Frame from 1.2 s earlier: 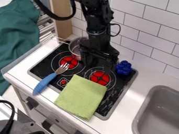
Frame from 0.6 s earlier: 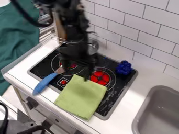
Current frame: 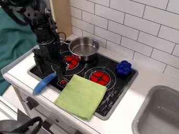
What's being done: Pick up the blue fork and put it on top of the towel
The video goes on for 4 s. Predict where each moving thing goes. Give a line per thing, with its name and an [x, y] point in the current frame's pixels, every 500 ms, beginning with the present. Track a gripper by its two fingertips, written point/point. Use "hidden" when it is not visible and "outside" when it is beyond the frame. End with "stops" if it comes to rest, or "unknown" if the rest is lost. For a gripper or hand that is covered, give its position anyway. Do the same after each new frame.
blue-handled fork: [50, 79] [50, 79] [50, 79] [54, 74] [61, 75] [73, 86] [81, 94] [85, 97] [85, 97]
black robot gripper: [42, 75]/[60, 81] [41, 80]/[56, 86] [43, 80]/[53, 85] [47, 76]/[56, 80] [55, 77]/[63, 81] [68, 87]/[76, 91] [75, 92]/[87, 98] [74, 88]/[92, 97] [73, 81]/[94, 90]

